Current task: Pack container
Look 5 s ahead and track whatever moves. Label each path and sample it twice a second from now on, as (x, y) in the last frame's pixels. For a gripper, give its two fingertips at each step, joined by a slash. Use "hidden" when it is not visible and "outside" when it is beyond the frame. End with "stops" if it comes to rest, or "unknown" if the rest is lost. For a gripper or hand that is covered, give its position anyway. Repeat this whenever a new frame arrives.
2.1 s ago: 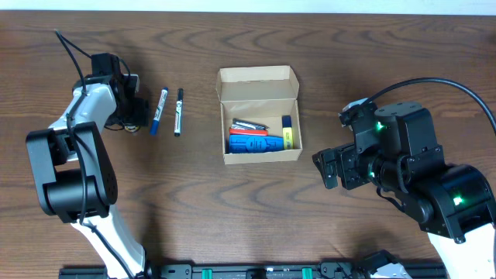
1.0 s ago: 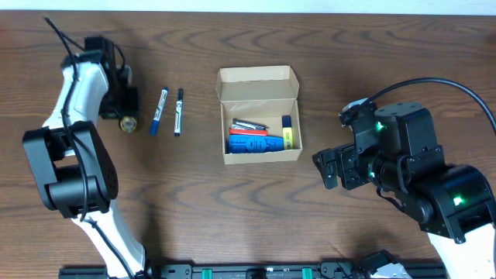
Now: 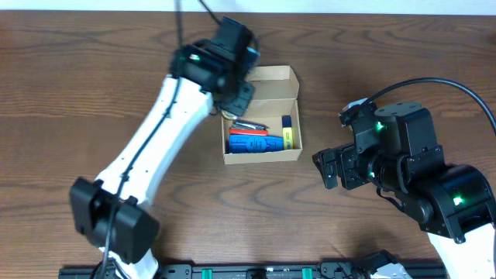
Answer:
correction tape dispenser: (235, 104) (246, 121) (250, 128) (247, 131) (244, 127) stops
robot's left gripper: (228, 96)/(240, 101) (245, 109)/(250, 120) (252, 121)/(252, 132) (249, 123)/(249, 139) (249, 111)/(252, 132) (187, 72)/(208, 91) (162, 95)/(180, 99) (172, 111)/(192, 114) (173, 102)/(192, 105) (173, 103)/(190, 106) (181, 103)/(186, 104)

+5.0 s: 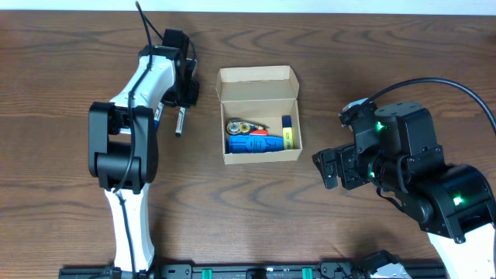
black-capped marker: (182, 113) (178, 109) (203, 108) (245, 124) (253, 138) (255, 143) (260, 146) stops
robot's left gripper: (181, 103)/(186, 104) (180, 105)/(182, 105) (211, 77)/(213, 78) (262, 123)/(262, 125) (265, 140)/(265, 142) (269, 138)/(268, 148) (267, 133)/(268, 149) (230, 71)/(247, 106) (156, 75)/(190, 94) (154, 98)/(186, 108) (150, 96)/(180, 104)

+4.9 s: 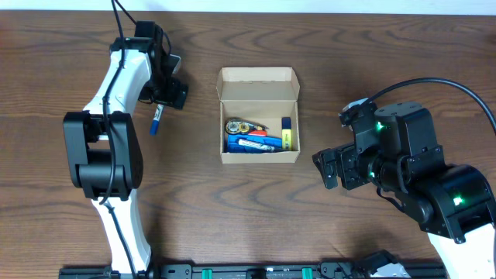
blue-capped marker: (159, 111) (159, 111) (159, 112) (161, 115) (169, 96) (229, 100) (256, 132) (254, 137) (257, 133) stops
robot's left gripper: (150, 97)/(181, 105) (151, 100)/(182, 108) (162, 103)/(171, 105) (164, 109)/(166, 110) (162, 69)/(164, 70) (250, 97)/(251, 99) (267, 132)/(267, 134) (265, 125)/(265, 142) (260, 84)/(266, 100) (169, 54)/(181, 58) (191, 82)/(191, 82)
robot's right gripper: (314, 157)/(356, 143) (314, 157)/(356, 143) (314, 157)/(356, 143) (314, 157)/(356, 143) (314, 157)/(356, 143) (314, 157)/(356, 143) (314, 157)/(356, 143) (314, 157)/(356, 143) (318, 160)/(361, 146) (316, 149)/(359, 135) (329, 108)/(329, 108)

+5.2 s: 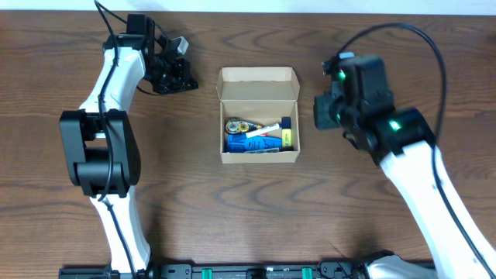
correction tape dispenser: (243, 127) (243, 127) (243, 127) (242, 124) (241, 117) (242, 115) (242, 115) (242, 115) (242, 115) hidden hidden
black-capped marker: (266, 150) (266, 150) (266, 150) (267, 147) (266, 139) (267, 136) (267, 135) (267, 135) (267, 135) hidden hidden
blue-capped marker: (257, 133) (257, 133) (256, 133) (256, 130) (255, 122) (256, 120) (256, 119) (255, 119) (255, 119) hidden hidden
cardboard box with hinged lid: (259, 115) (259, 115) (259, 115) (257, 108) (256, 95) (256, 90) (256, 89) (256, 95) (258, 110) (259, 117) (259, 118)
robot's left gripper: (196, 86)/(197, 86) (208, 85)/(208, 85) (215, 91)/(215, 90) (218, 83)/(218, 83) (222, 78)/(222, 77) (224, 76)/(224, 75) (224, 73)/(224, 73) (219, 52)/(219, 52) (217, 67)/(217, 67) (216, 98)/(216, 98) (231, 114)/(232, 114)
robot's right gripper: (322, 99)/(322, 99) (317, 93)/(317, 93) (295, 100)/(295, 100) (290, 87)/(290, 87) (290, 75)/(290, 75) (289, 66)/(289, 66) (289, 56)/(289, 56) (285, 58)/(285, 58) (288, 57)/(288, 57) (297, 80)/(297, 80) (296, 112)/(296, 112)

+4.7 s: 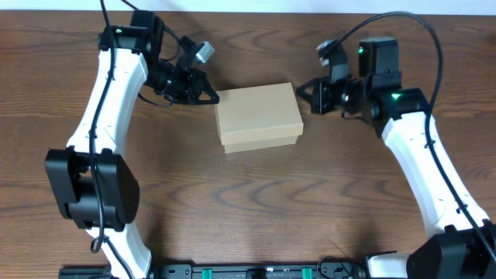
robot's left gripper: (218, 101)/(219, 101) (231, 121)/(232, 122) (230, 134)/(231, 134) (223, 123)/(224, 124) (206, 121)/(207, 121) (192, 139)/(193, 140) (173, 172)/(174, 172) (193, 201)/(193, 201) (181, 190)/(214, 205) (182, 190)/(215, 206) (162, 168)/(200, 187)
robot's right gripper: (298, 94)/(298, 94) (297, 120)/(297, 120) (297, 130)/(297, 130) (315, 124)/(315, 124) (296, 124)/(296, 124) (294, 127)/(294, 127) (324, 139)/(324, 139) (348, 207)/(348, 207) (328, 220)/(361, 212) stops

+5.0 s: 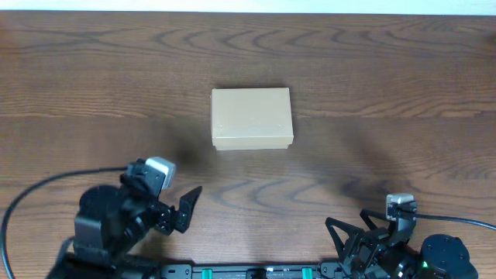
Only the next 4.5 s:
robot's left gripper: (162, 168)/(200, 187) (153, 178)/(190, 190) (157, 184)/(192, 192) stops
robot's right gripper: (328, 220)/(360, 212) (328, 220)/(360, 213) (328, 220)/(360, 213) (328, 220)/(360, 213) (329, 221)/(361, 214) (305, 196)/(337, 183) (294, 205)/(324, 186) stops

